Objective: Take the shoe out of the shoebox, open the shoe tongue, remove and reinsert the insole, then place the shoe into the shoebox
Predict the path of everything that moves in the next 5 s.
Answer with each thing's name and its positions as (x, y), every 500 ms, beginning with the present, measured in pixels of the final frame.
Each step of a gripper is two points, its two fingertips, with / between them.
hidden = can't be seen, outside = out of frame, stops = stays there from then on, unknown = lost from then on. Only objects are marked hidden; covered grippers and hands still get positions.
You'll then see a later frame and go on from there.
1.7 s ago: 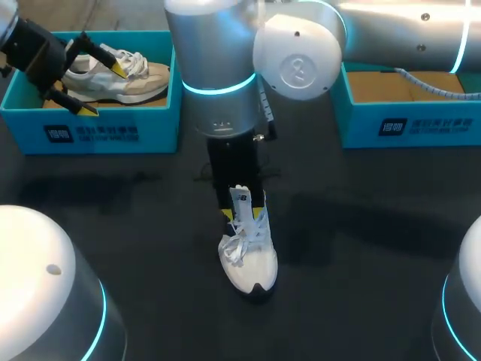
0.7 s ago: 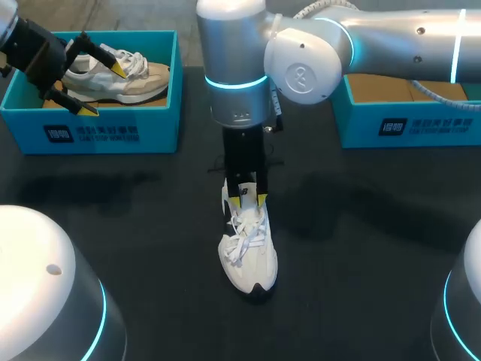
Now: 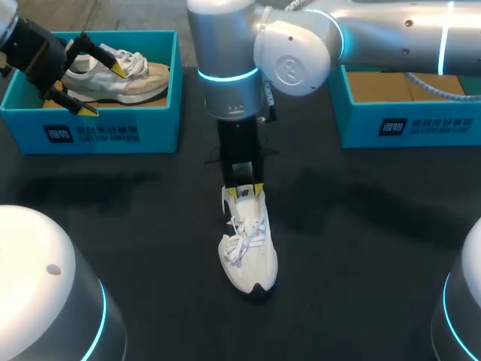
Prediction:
white sneaker: (248, 227) (248, 227) (248, 227) (248, 227) (248, 227) (248, 227) (248, 227) (250, 226) (253, 223) (254, 219) (251, 201)
robot's right gripper: (238, 196)/(254, 194) (232, 189)/(250, 186) (223, 168)/(243, 155) (218, 166)/(236, 134) (232, 169)/(233, 135) (242, 168)/(243, 134) (243, 169)/(241, 136) (242, 179)/(240, 148) (245, 178)/(244, 158) (245, 172)/(245, 168) (242, 151)/(242, 147)

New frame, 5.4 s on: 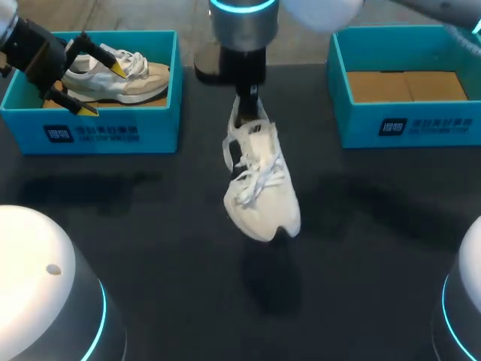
white sneaker: (260, 172) (261, 166) (267, 158) (289, 146) (320, 125) (362, 98) (386, 90) (392, 88) (414, 86) (450, 82) (468, 78)
robot's right gripper: (249, 115)/(249, 111) (249, 102)/(249, 98) (249, 102)/(249, 98) (256, 99)/(256, 95) (309, 65)/(309, 61) (348, 48)/(348, 44) (376, 40)/(375, 36) (376, 39)/(376, 36) (391, 37)/(390, 33) (435, 38)/(434, 34) (471, 35)/(470, 32)

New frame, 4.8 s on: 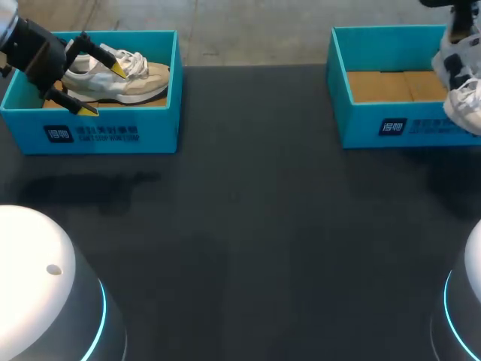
white sneaker: (472, 80) (463, 76) (454, 73) (444, 68) (433, 58) (433, 55) (434, 45) (435, 36) (433, 38) (429, 49) (424, 57)
robot's right gripper: (459, 34)/(458, 30) outside outside outside outside outside outside outside outside outside outside

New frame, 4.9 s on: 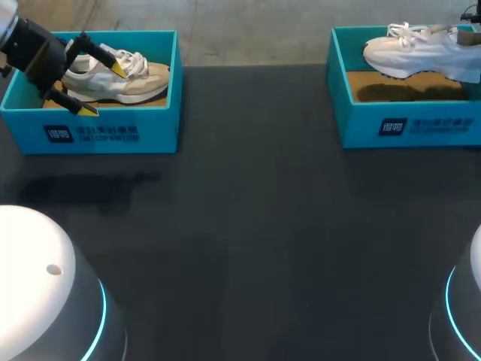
white sneaker: (425, 55) (421, 67) (419, 75) (416, 81) (417, 80) (421, 80) (425, 83) (426, 89) (424, 96) (423, 103) (420, 108)
robot's right gripper: outside outside (479, 74)/outside (475, 81)/(479, 81) (475, 81)/(479, 80) (479, 78)/outside outside outside outside outside outside

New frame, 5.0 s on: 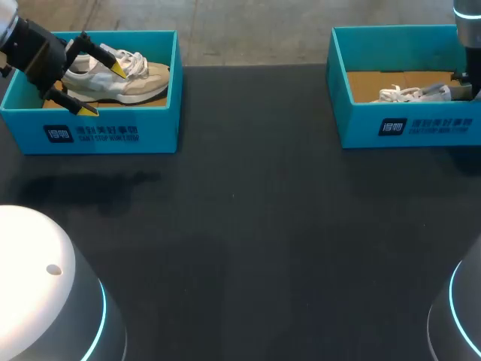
robot's left gripper: (123, 79)/(98, 112) (123, 79)/(98, 112) (123, 79)/(98, 112) (123, 79)/(98, 112) (123, 79)/(98, 112) (123, 78)/(98, 111) (108, 68)/(78, 87) (96, 57)/(63, 71) (89, 53)/(54, 65) (91, 49)/(57, 61) (83, 54)/(47, 59)
robot's right gripper: outside (478, 106)/outside (477, 93)/outside (472, 79)/outside (456, 88)/(476, 88) (450, 99)/(471, 99) (440, 103)/outside stops

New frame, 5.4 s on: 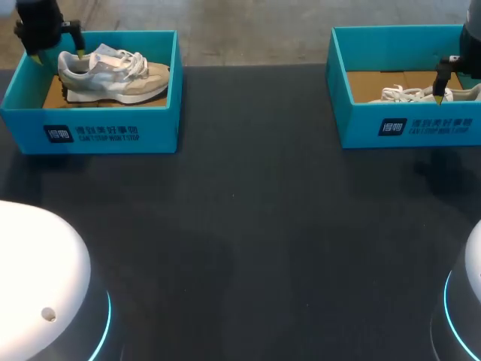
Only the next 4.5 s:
white and beige sneaker: (113, 77) (113, 77) (113, 77) (113, 77) (113, 77) (113, 77) (112, 78) (109, 73) (105, 52) (99, 28)
robot's left gripper: (78, 56)/(42, 60) (74, 51)/(39, 53) (73, 52)/(40, 53) (72, 61)/(50, 59) (74, 69)/(53, 68) (72, 75)/(56, 73) (71, 79)/(59, 77) (66, 77)/(60, 76) (58, 57)/(52, 57) (48, 31)/(42, 30)

